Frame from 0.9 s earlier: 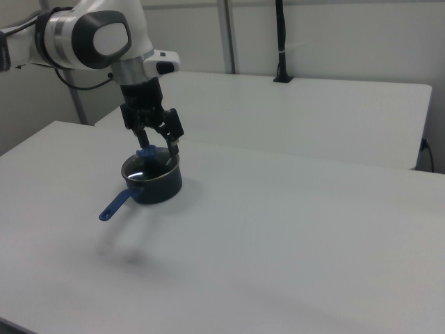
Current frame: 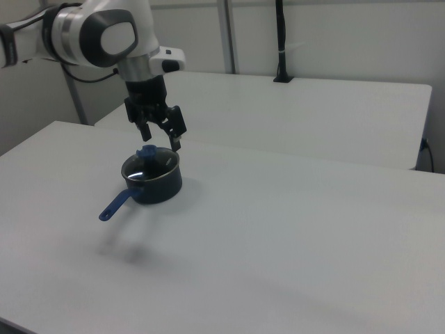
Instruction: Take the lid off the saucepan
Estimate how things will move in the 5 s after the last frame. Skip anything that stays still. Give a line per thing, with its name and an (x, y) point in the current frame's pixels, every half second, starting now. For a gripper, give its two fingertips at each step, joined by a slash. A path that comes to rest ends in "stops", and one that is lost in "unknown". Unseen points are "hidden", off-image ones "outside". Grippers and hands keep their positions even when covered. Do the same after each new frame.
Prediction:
glass lid with blue knob: (150, 164) (150, 164) (150, 164) (152, 161) (156, 154) (161, 148) (173, 187) (182, 230) (175, 236) (169, 241) (163, 246)
robot gripper: (146, 140)/(176, 150) (131, 132)/(157, 141) (132, 140)/(153, 148) (137, 143)/(155, 150) (144, 137)/(161, 144) (151, 131)/(167, 137) (164, 171)/(181, 177) (172, 208)/(191, 213) (159, 189)/(183, 195) (146, 170)/(176, 176) (136, 155)/(170, 161)

